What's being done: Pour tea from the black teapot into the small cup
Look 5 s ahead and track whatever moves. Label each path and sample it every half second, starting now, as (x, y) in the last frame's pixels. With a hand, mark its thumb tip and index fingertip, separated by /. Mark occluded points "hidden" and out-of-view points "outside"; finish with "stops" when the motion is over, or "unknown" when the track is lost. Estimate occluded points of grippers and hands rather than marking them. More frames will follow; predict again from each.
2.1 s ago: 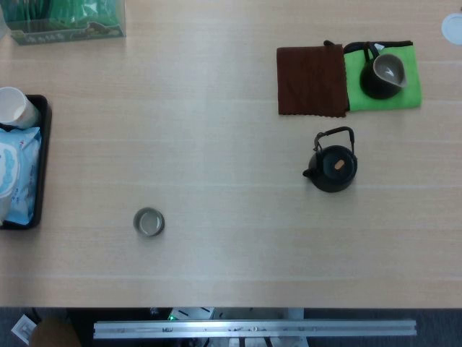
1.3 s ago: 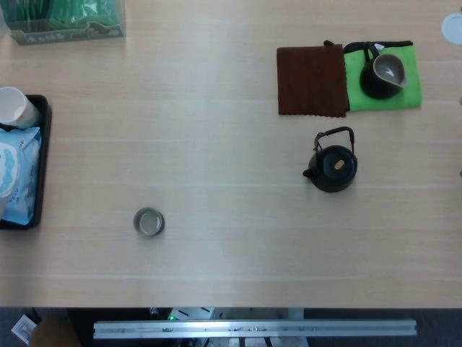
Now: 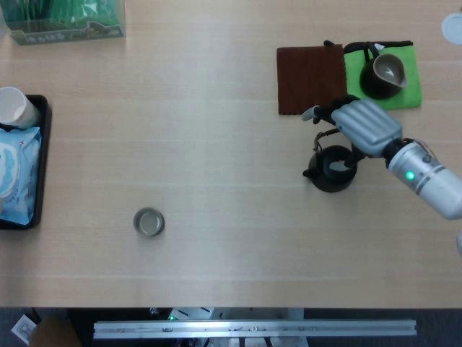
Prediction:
black teapot: (332, 167) (332, 167) (333, 168) (333, 170) (334, 170) (333, 170) (333, 173) (334, 177) (337, 182) (340, 192) (343, 177)
right robot hand: (331, 166)/(303, 118) (331, 174)/(305, 129) (350, 194)/(321, 145) (364, 205)/(334, 156) (361, 212)/(340, 178) (359, 219)/(339, 189) (362, 228)/(345, 199) (366, 232)/(353, 209) (358, 222)/(355, 203) (344, 208)/(348, 188) (346, 194)/(354, 172)

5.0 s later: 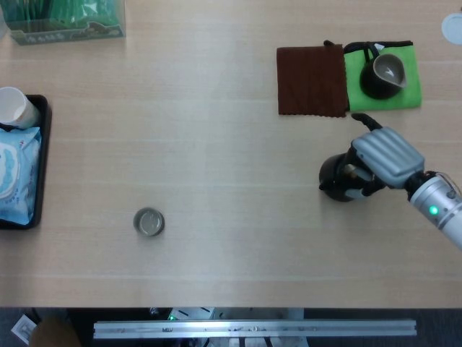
black teapot: (344, 176) (349, 166) (351, 166) (358, 158) (372, 151) (384, 147) (390, 147) (395, 147) stops
small gray teacup: (149, 222) (149, 222) (149, 222) (149, 222) (149, 222) (149, 222) (149, 222) (149, 222) (149, 222) (151, 220) (170, 205)
left robot hand: outside outside outside outside (40, 217)/(39, 151) (88, 238)/(104, 187) (118, 243)/(135, 199) (141, 242)/(157, 202) (144, 240)/(154, 206) (145, 237)/(155, 204) (163, 222)/(176, 189)
right robot hand: (346, 193)/(354, 171) (341, 181)/(365, 156) (344, 166)/(370, 155) (352, 154)/(377, 151) (364, 148)/(390, 145) (377, 143)/(404, 140) (383, 143)/(411, 141) (388, 143)/(415, 140) (391, 143)/(417, 141) stops

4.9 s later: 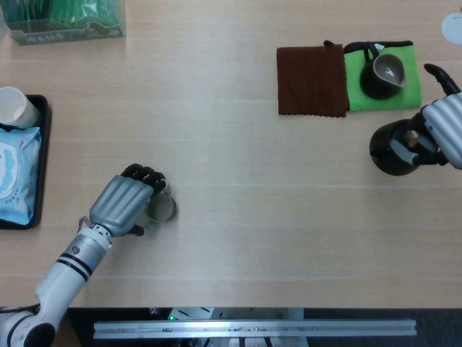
black teapot: (397, 147) (399, 143) (402, 140) (404, 139) (402, 139) (380, 140) (342, 144) (311, 149) (288, 150) (276, 147) (268, 144)
small gray teacup: (161, 207) (205, 197) (227, 188) (236, 179) (238, 176) stops
left robot hand: (154, 224)/(167, 191) (198, 212)/(212, 180) (220, 204)/(235, 172) (229, 195)/(245, 161) (226, 191)/(246, 148) (194, 179)/(213, 126) (126, 170)/(132, 111) (96, 179)/(97, 117) (94, 189)/(95, 128) (93, 190)/(92, 129) (90, 189)/(89, 128)
right robot hand: (391, 141)/(418, 139) (395, 137)/(422, 135) (397, 134)/(425, 132) (400, 132)/(428, 131) (398, 133)/(425, 130) (375, 136)/(401, 132) (332, 141)/(355, 136) (297, 147)/(317, 141) (271, 151)/(290, 144) (254, 153)/(272, 146) (244, 156)/(260, 149)

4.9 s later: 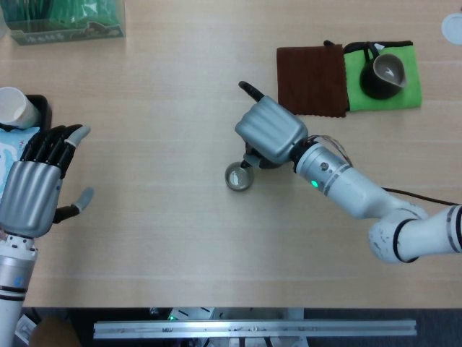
black teapot: (269, 145) (266, 142) (266, 139) (267, 135) (268, 135) (266, 139) (269, 146) (289, 143) (326, 151) (347, 157) (349, 162)
left robot hand: (90, 189)/(89, 129) (90, 189)/(88, 127) (92, 189)/(89, 127) (93, 189)/(90, 127) (93, 189)/(90, 127) (92, 189)/(90, 127) (97, 189)/(95, 127) (99, 189)/(100, 129) (103, 189)/(105, 129) (108, 192)/(111, 132) (108, 194)/(111, 134)
right robot hand: (245, 155)/(261, 149) (241, 158)/(256, 150) (241, 158)/(255, 151) (241, 157)/(255, 149) (242, 156)/(256, 149) (241, 159)/(256, 152) (245, 159)/(263, 152) (272, 147)/(291, 141) (313, 151)/(331, 145) (335, 155)/(354, 151) (337, 161)/(355, 157)

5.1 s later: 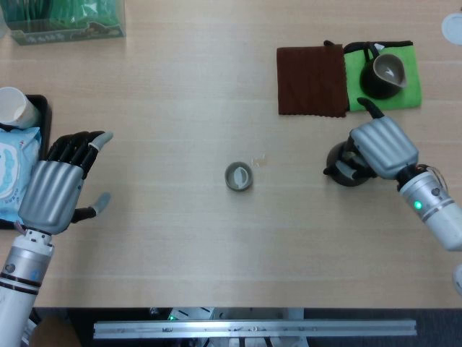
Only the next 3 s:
left robot hand: (108, 194)/(111, 134) (110, 196)/(115, 137) (110, 195)/(115, 136) (110, 195)/(115, 136) (107, 192)/(112, 133) (95, 182)/(98, 121) (73, 180)/(73, 120)
right robot hand: (337, 162)/(355, 158) (339, 166)/(357, 161) (342, 179)/(350, 160) (345, 179)/(347, 147) (349, 171)/(331, 112) (392, 148)/(369, 77) outside

